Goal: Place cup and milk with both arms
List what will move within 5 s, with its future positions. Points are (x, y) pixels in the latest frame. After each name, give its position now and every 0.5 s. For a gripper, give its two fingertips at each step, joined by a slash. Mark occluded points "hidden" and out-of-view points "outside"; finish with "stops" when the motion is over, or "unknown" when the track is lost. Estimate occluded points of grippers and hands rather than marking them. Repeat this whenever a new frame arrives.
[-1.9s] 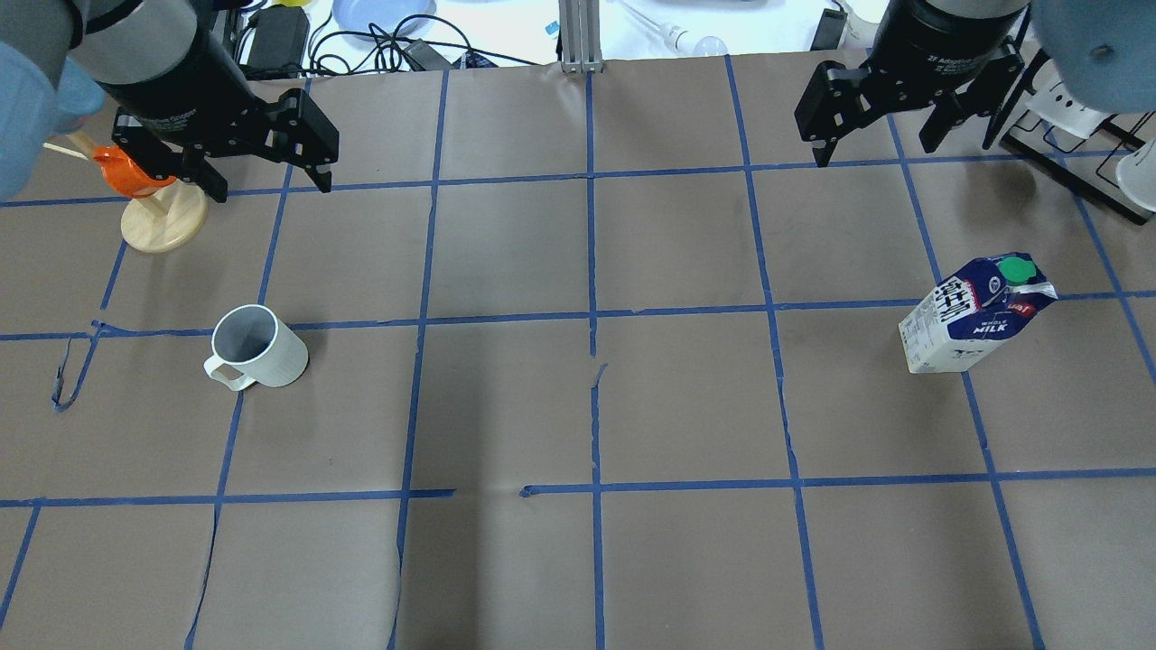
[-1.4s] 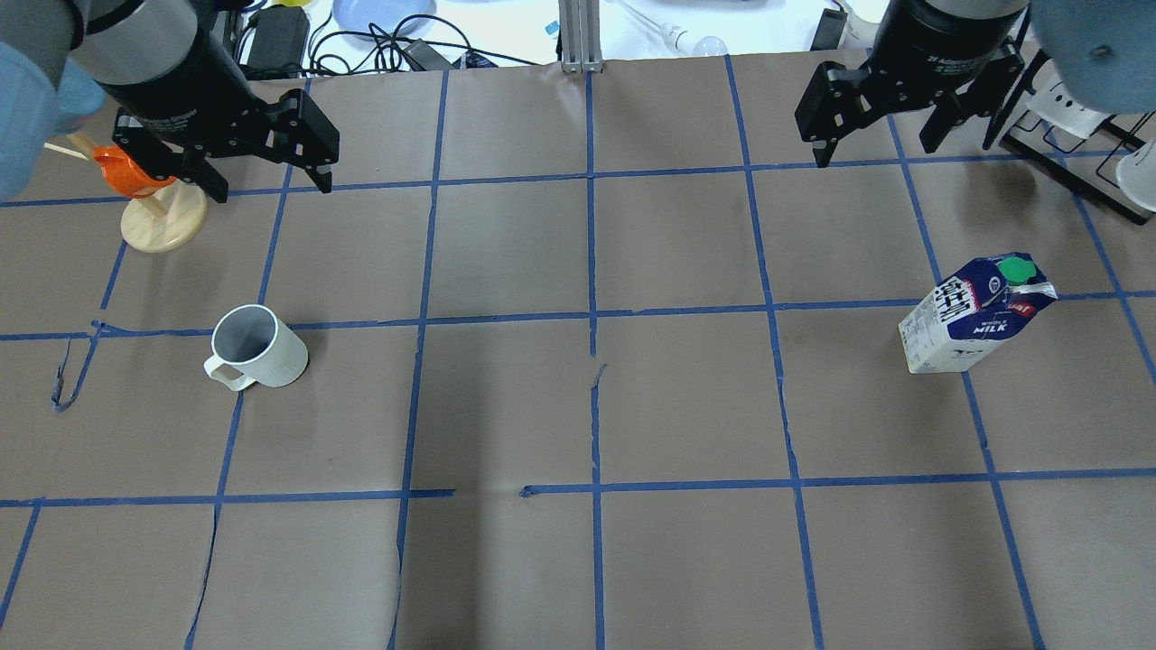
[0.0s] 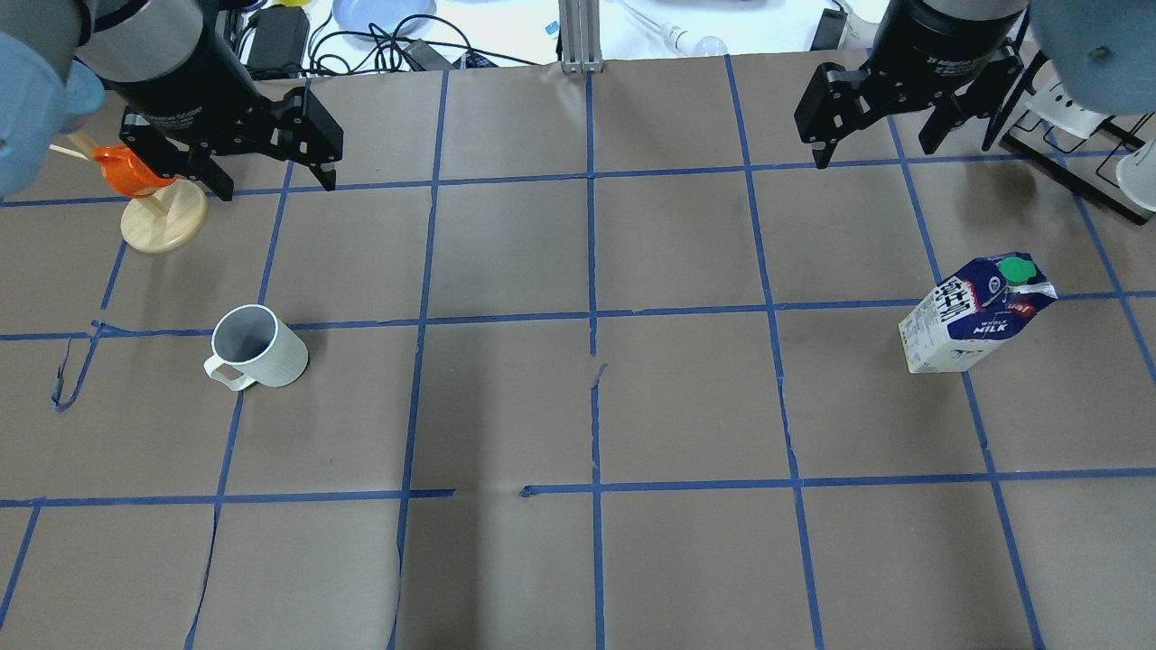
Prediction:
white mug: (258, 348) (258, 348) (258, 348) (258, 348) (258, 348) (258, 348) (287, 341) (328, 331) (369, 321) (506, 322) (575, 334)
robot's left gripper: (233, 192)/(327, 181) (229, 194)/(322, 185) (176, 217)/(262, 218) (156, 276)/(227, 281) (172, 309)/(237, 315) (187, 325)/(249, 330) (213, 344)/(253, 346) (252, 332)/(254, 332) (355, 310)/(358, 309) (487, 317)/(490, 316) (553, 334)/(556, 333)

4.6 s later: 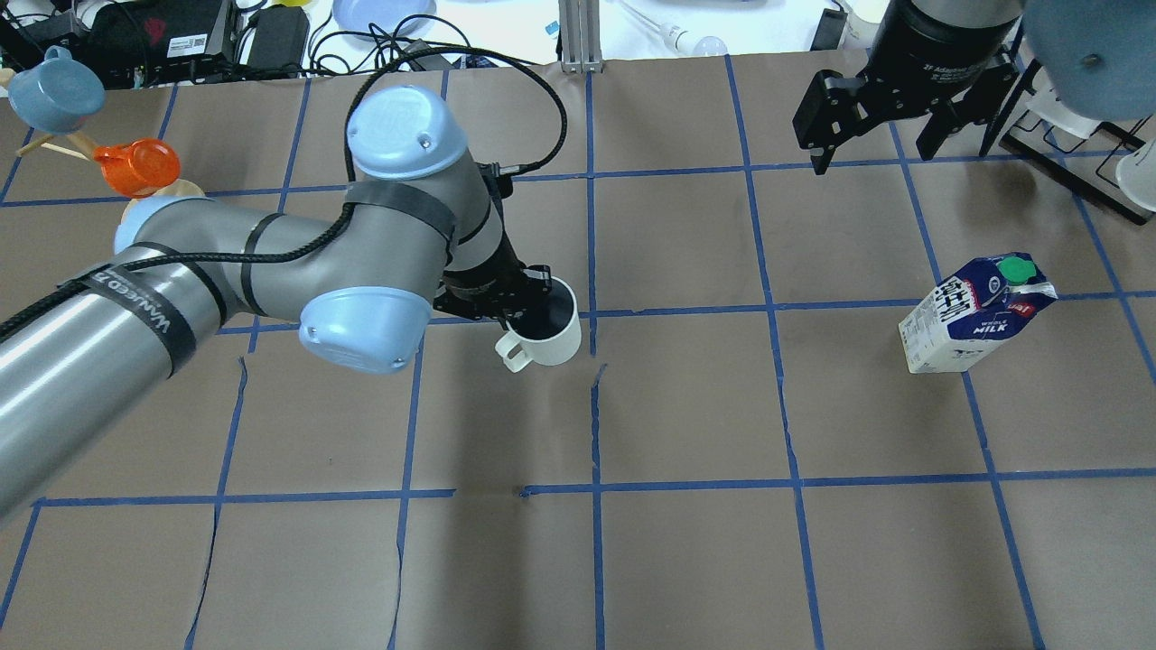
white mug: (540, 323) (577, 335) (584, 343) (590, 351) stops
robot's left gripper: (504, 318)/(507, 317) (559, 339)/(562, 338) (529, 321)/(575, 319) (363, 214)/(447, 225) (214, 161)/(305, 171) (217, 174)/(308, 179) (222, 175)/(313, 179) (220, 181)/(313, 174) stops
robot's right gripper: (822, 164)/(920, 151) (822, 169)/(919, 156) (822, 168)/(919, 156) (822, 168)/(920, 155) (822, 169)/(920, 156) (822, 169)/(920, 156) (839, 169)/(936, 157) (943, 221)/(1030, 209) (984, 292)/(1065, 289) (991, 301)/(1051, 300) (1001, 285)/(1032, 284)

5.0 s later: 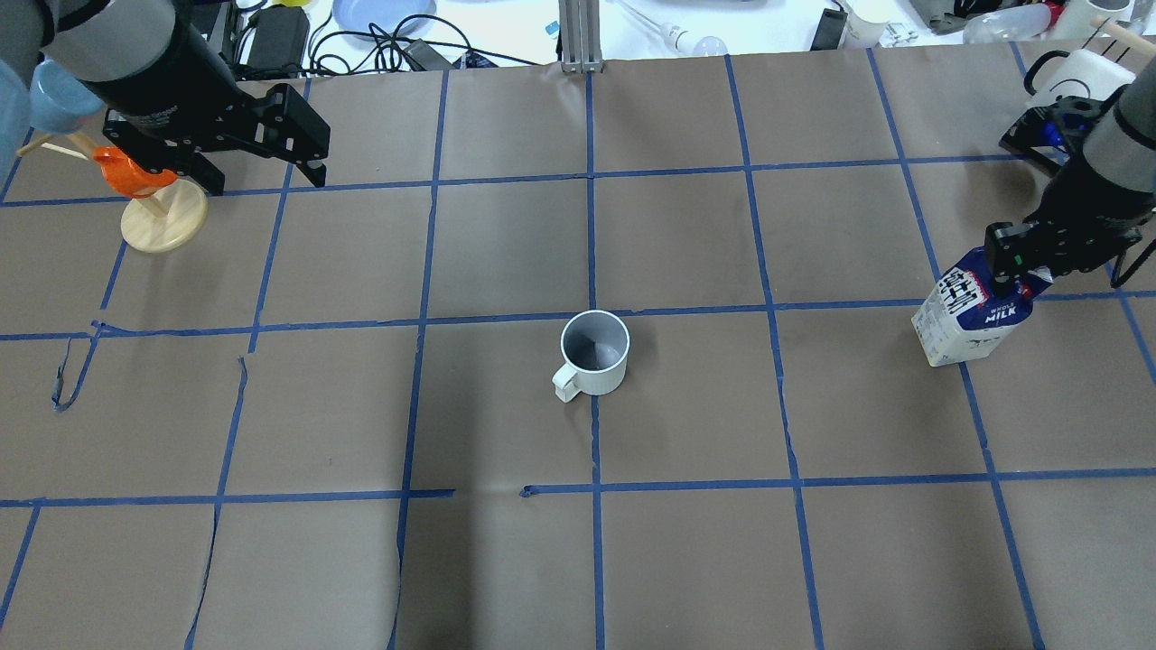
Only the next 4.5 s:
blue and white milk carton: (977, 305) (909, 278) (790, 305) (690, 332) (680, 332) (670, 332) stops
robot's right gripper: (1000, 285)/(1031, 283) (895, 253)/(926, 250) (739, 284)/(769, 283) (672, 316)/(702, 317) (664, 313)/(693, 314) (662, 315)/(696, 316) (651, 280)/(726, 282) (719, 182)/(813, 185) (779, 155)/(882, 161) (782, 156)/(886, 163)

